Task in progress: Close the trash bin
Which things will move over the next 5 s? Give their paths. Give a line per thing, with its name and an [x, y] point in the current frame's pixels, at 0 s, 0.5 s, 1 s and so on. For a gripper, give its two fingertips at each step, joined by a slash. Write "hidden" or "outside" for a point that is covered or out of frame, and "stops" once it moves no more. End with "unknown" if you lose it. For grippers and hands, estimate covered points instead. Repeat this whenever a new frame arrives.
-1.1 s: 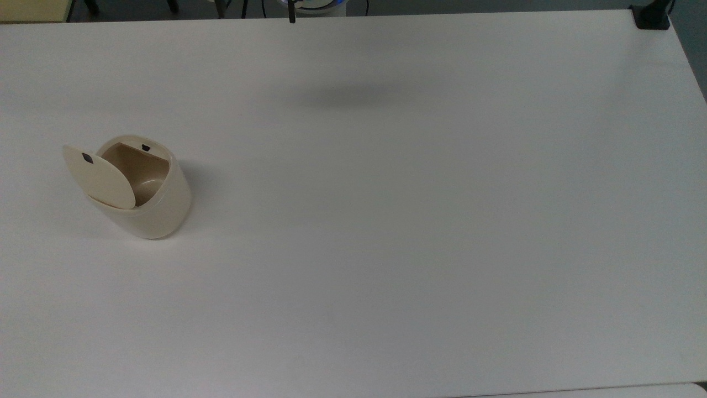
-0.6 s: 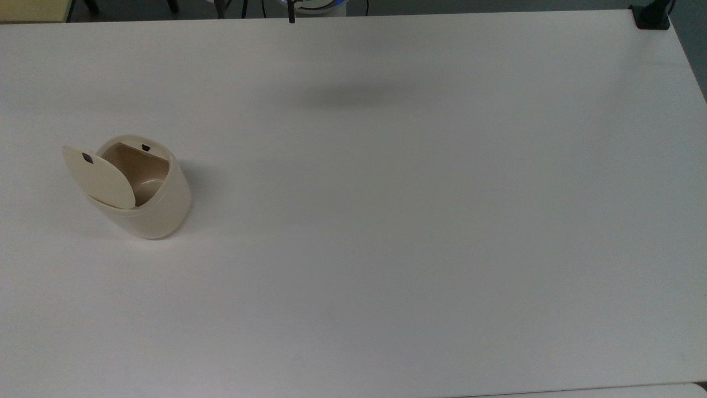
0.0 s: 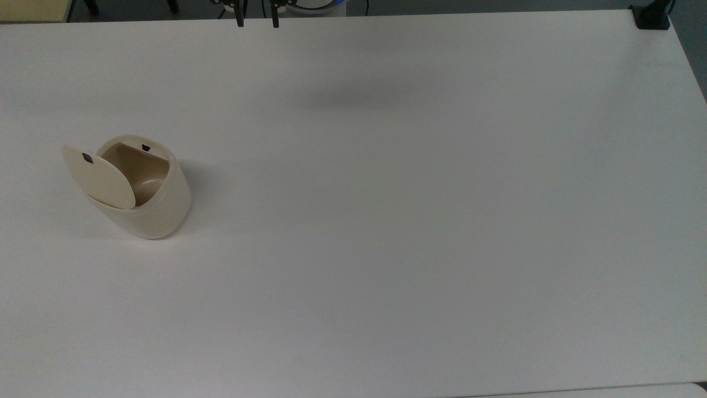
beige trash bin lid: [101, 178] [101, 178] [101, 178] [101, 178] [101, 178] [104, 177] [115, 173] [126, 172] stops
gripper: [244, 24]/[276, 25] [256, 26]/[257, 26] [183, 39]/[183, 39] [80, 86]/[80, 86] [28, 132]/[28, 132] [55, 162]/[55, 162] [100, 154]/[100, 155] [141, 154]/[142, 154] [140, 153]/[141, 153] [195, 122]/[199, 123] [255, 66]/[276, 68]

